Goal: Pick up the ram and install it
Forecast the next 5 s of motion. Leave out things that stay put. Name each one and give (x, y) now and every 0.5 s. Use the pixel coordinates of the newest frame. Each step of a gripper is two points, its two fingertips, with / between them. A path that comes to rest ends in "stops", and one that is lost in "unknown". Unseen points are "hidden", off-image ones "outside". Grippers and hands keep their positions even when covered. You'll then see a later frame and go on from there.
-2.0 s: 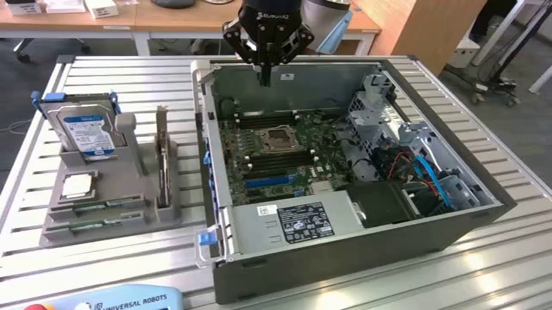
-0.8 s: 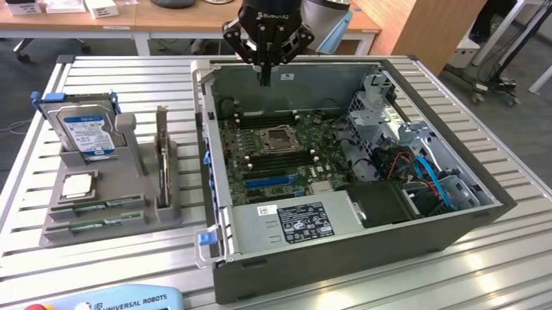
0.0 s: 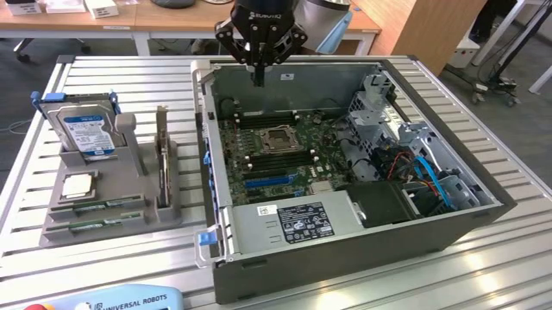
gripper: (259, 83)/(259, 83) (249, 84)/(248, 84) (235, 84)/(235, 84) (222, 85)/(222, 85) (207, 85)/(207, 85) (193, 86)/(193, 86) (180, 86)/(180, 86) (167, 87)/(167, 87) (155, 87)/(155, 87) (144, 87)/(144, 87) (135, 88)/(135, 88)

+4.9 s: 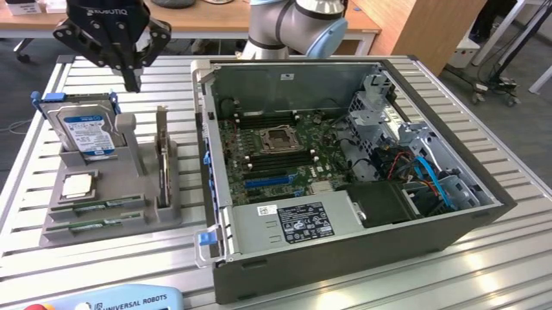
gripper: (137, 88)/(137, 88) (128, 88)/(128, 88) (119, 88)/(119, 88) (109, 89)/(109, 89) (99, 89)/(99, 89) (89, 89)/(88, 89) (87, 89)/(87, 89) (86, 90)/(86, 90) (85, 95)/(85, 95) (84, 99)/(84, 99) (83, 103)/(83, 103)

